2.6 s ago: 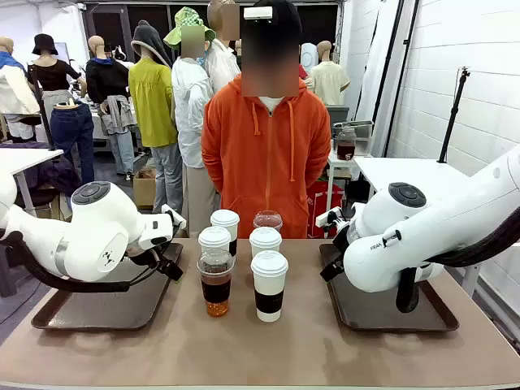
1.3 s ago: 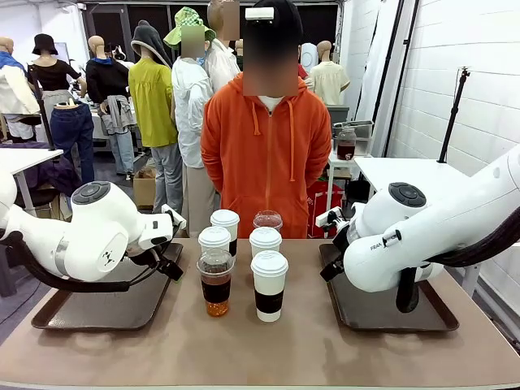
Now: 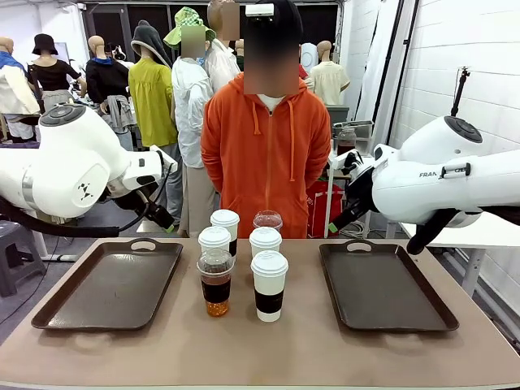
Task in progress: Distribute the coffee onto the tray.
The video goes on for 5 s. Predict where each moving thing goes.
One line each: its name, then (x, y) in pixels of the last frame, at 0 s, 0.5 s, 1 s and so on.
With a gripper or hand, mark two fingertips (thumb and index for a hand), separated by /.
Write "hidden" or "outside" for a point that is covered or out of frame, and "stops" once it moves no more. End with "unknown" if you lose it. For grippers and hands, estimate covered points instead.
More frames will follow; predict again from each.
white paper cup with black sleeve: (215, 260) (215, 260) (215, 260) (215, 260) (215, 260) (215, 260) (215, 260) (215, 260) (208, 257) (172, 244) (136, 231)
hand on the left: outside outside outside outside outside (193, 230)/(186, 236) (205, 231)/(192, 239) (221, 233)/(199, 243) (226, 233)/(197, 242) (190, 221)/(160, 227) (153, 209)/(124, 212)
robot's left gripper: (170, 229)/(146, 214) (171, 222)/(148, 207) (167, 215)/(148, 201) (168, 211)/(151, 201) (169, 204)/(152, 194) stops
robot's right gripper: (353, 214)/(332, 228) (352, 207)/(331, 222) (356, 188)/(340, 201) (352, 190)/(340, 203) (351, 192)/(339, 205) (354, 197)/(342, 211) (355, 196)/(343, 210) (356, 195)/(343, 210) (362, 193)/(350, 206) (365, 197)/(351, 207) (367, 203)/(350, 211)

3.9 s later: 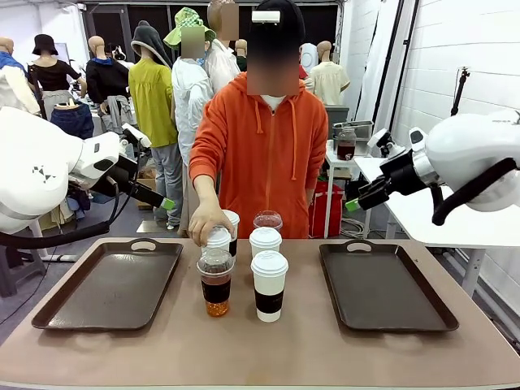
white paper cup with black sleeve: (215, 260) (179, 247) (144, 234) (113, 240) (98, 253) (94, 255) stops
hand on the left: (233, 235)/(205, 245) (197, 223)/(168, 230) (161, 212)/(131, 215) (129, 219)/(97, 219) (114, 232)/(78, 230) (126, 229)/(92, 224) (150, 220)/(124, 213) (158, 225)/(131, 222) (184, 232)/(163, 231) (210, 241)/(205, 248) (203, 243)/(197, 250)
robot's right gripper: (361, 193)/(348, 206) (365, 197)/(352, 208) (368, 201)/(351, 209) (359, 215)/(342, 223) (359, 221)/(342, 228) (359, 221)/(341, 228) (352, 223)/(338, 230) (341, 225)/(332, 234) (331, 230)/(327, 239) (328, 232)/(328, 242) (328, 232)/(328, 242)

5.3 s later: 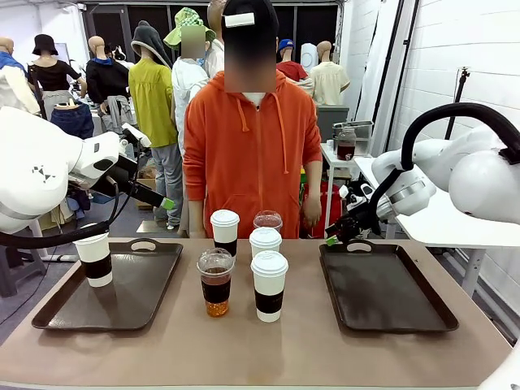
white paper cup with black sleeve: (265, 261) (265, 261) (265, 256) (264, 233) (264, 210) (245, 168) (232, 169) (222, 174) (158, 190) (116, 223) (109, 232)
hand on the left: (203, 242)/(197, 250) (202, 240)/(197, 248) (203, 233)/(198, 241) (210, 206)/(206, 216) (217, 179)/(215, 192) (230, 144)/(218, 150) (233, 142)/(226, 153) (220, 150)/(214, 163) (167, 169)/(150, 171) (130, 206)/(100, 201) (151, 220)/(126, 217)
hand on the right: (305, 221)/(311, 227) (277, 222)/(288, 235) (254, 219)/(270, 236) (253, 198)/(269, 214) (252, 177)/(268, 193) (236, 139)/(247, 153) (229, 143)/(231, 159) (241, 145)/(241, 166) (278, 218)/(284, 227) (301, 234)/(306, 242) (307, 234)/(311, 242)
robot's right gripper: (328, 233)/(328, 243) (318, 230)/(319, 242) (301, 224)/(302, 236) (304, 226)/(305, 237) (323, 228)/(325, 239) (332, 231)/(335, 243) (331, 232)/(334, 244) (332, 232)/(334, 244) (325, 229)/(327, 241) (308, 226)/(310, 237) (297, 226)/(300, 237)

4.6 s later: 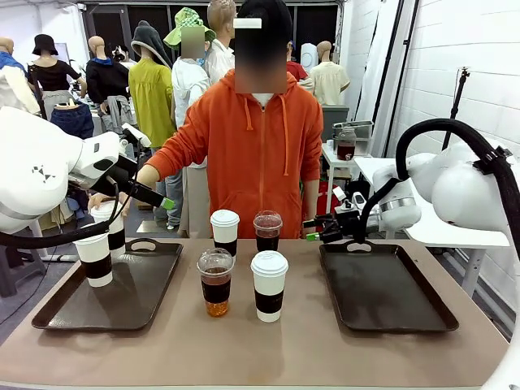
hand on the left: (124, 214)/(92, 208) (157, 222)/(134, 219) (190, 229)/(177, 230) (210, 234)/(203, 238) (210, 235)/(204, 240) (211, 236)/(205, 242) (209, 234)/(203, 241) (211, 228)/(203, 235) (229, 208)/(209, 218) (233, 212)/(218, 222) (225, 205)/(209, 220)
robot's right gripper: (305, 226)/(307, 237) (296, 226)/(298, 237) (295, 227)/(296, 238) (292, 229)/(294, 240) (284, 231)/(285, 242) (279, 233)/(280, 244) (272, 235)/(274, 246) (268, 235)/(270, 246) (264, 235)/(265, 246) (261, 237)/(262, 247) (259, 238)/(260, 244)

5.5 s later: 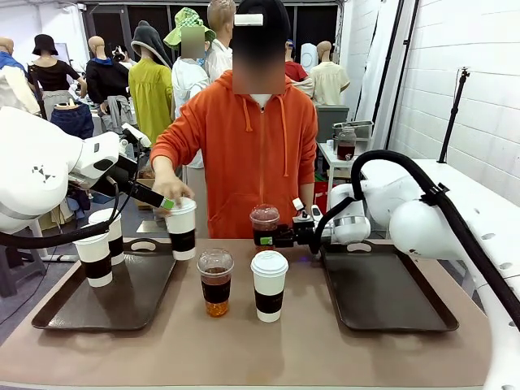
white paper cup with black sleeve: (181, 228) (122, 249) (80, 275) (69, 280) stops
clear plastic cup of iced coffee: (265, 232) (284, 210) (309, 214) (314, 220) (319, 222) (337, 228) (340, 235) (342, 241) stops
hand on the left: (194, 196)/(178, 207) (139, 223)/(107, 227) (98, 248)/(63, 249) (87, 250)/(55, 251) (111, 225)/(88, 228) (222, 210)/(229, 211) (235, 206)/(243, 207) (245, 205)/(253, 207) (219, 234)/(226, 238) (208, 239)/(206, 245) (204, 240)/(199, 247)
hand on the right: (301, 231)/(304, 240) (300, 233)/(305, 241) (297, 227)/(301, 236) (297, 228)/(301, 236) (301, 231)/(305, 240) (307, 236)/(311, 245) (308, 236)/(312, 245) (309, 236)/(313, 245) (304, 236)/(309, 244) (292, 235)/(301, 240) (274, 217)/(278, 226)
robot's right gripper: (261, 234)/(262, 240) (280, 213)/(282, 219) (304, 219)/(307, 225) (308, 224)/(310, 231) (314, 226)/(316, 233) (335, 233)/(336, 239) (337, 241)/(338, 248) (337, 243)/(339, 250) (338, 243)/(340, 250) (340, 243)/(343, 252) (344, 244)/(346, 253)

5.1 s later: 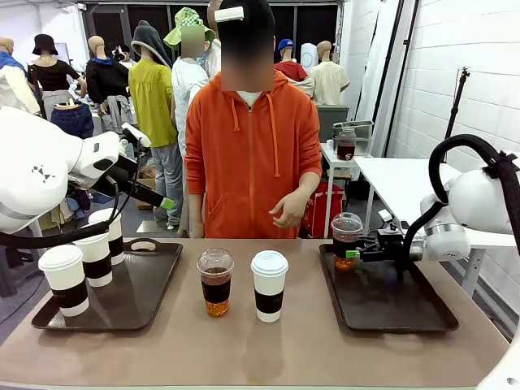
white paper cup with black sleeve: (269, 286) (269, 286) (269, 286) (269, 286) (269, 286) (269, 286) (269, 286) (269, 286) (268, 256) (248, 218) (237, 201)
hand on the left: (203, 240)/(198, 247) (202, 240)/(197, 247) (202, 240)/(197, 247) (203, 240)/(198, 247) (204, 236)/(199, 245) (204, 236)/(199, 244) (203, 236)/(198, 244) (203, 236)/(197, 244) (204, 228)/(198, 236) (226, 195)/(220, 209) (236, 178)/(231, 195)
hand on the right: (270, 212)/(273, 223) (249, 185)/(251, 200) (258, 185)/(262, 201) (265, 211)/(269, 219) (258, 236)/(271, 249) (258, 242)/(272, 258) (257, 247)/(274, 267) (256, 252)/(275, 276) (256, 223)/(273, 244) (244, 190)/(248, 208) (237, 175)/(234, 192)
robot's right gripper: (346, 245)/(348, 254) (357, 250)/(359, 259) (364, 253)/(365, 262) (363, 253)/(364, 262) (366, 251)/(368, 260) (367, 252)/(370, 262) (356, 254)/(361, 267) (345, 264)/(351, 280) (340, 268)/(347, 286) stops

